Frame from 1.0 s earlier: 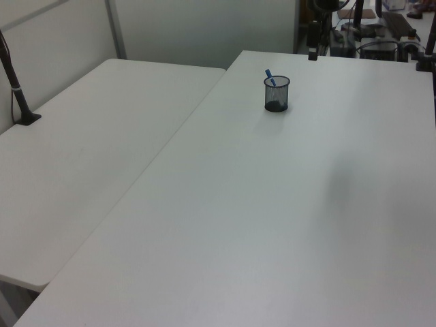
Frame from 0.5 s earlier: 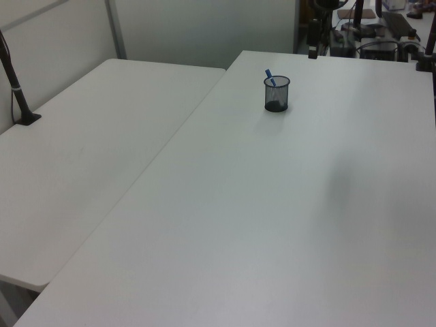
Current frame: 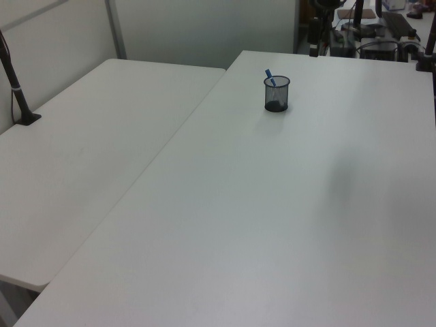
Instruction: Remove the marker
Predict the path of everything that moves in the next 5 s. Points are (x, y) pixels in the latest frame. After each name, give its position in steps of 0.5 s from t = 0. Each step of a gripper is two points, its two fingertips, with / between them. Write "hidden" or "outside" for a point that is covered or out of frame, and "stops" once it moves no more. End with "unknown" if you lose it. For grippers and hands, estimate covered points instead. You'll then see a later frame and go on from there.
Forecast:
blue and white marker: (276, 89) (276, 89) (276, 89) (276, 89) (276, 89) (274, 83) (270, 51) (270, 72) (277, 114) (280, 143) (278, 153)
gripper: (323, 42)/(313, 56) (308, 38)/(295, 50) (292, 49)/(277, 60) (279, 61)/(263, 68) (271, 70)/(263, 73) (267, 69)/(264, 70) (263, 29)/(260, 30) (256, 55)/(253, 58) (259, 103)/(257, 106) (261, 137)/(259, 140) (258, 119)/(251, 131)

